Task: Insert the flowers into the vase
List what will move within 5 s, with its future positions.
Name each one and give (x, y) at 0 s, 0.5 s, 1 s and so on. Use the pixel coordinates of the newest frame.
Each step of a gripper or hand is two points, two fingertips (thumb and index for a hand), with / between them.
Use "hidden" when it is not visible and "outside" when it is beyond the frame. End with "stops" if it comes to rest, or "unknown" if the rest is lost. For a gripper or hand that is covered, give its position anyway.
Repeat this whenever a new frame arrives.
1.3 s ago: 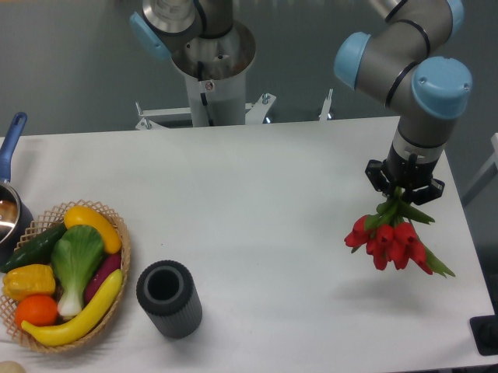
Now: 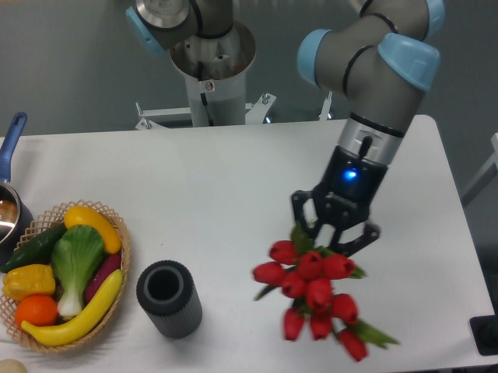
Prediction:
red tulip bouquet: (315, 291) (258, 273) (202, 255) (182, 262) (163, 268) (151, 272) (157, 271) (156, 277) (151, 279) (144, 277) (139, 276)
gripper: (315, 267)/(315, 267) (232, 265)/(232, 265) (200, 263)/(200, 263) (159, 272)/(159, 272) (148, 280)/(148, 280) (154, 279)/(154, 279) (162, 277)/(161, 274) (170, 286)/(160, 269) (198, 290)/(172, 247) (230, 281)/(199, 240) (276, 267)/(239, 232)

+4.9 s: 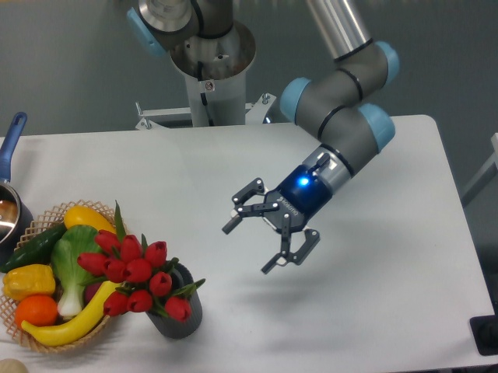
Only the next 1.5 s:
red tulip bouquet: (139, 276) (139, 276) (145, 257) (146, 192)
dark gray ribbed vase: (169, 299) (169, 299) (175, 284) (173, 230)
human hand: outside (158, 371)/(135, 335) (194, 317)/(149, 292) (194, 259)/(150, 240)
gripper: (260, 268)/(224, 230) (305, 257)/(266, 227) (366, 236)/(322, 214) (391, 217)/(350, 200)

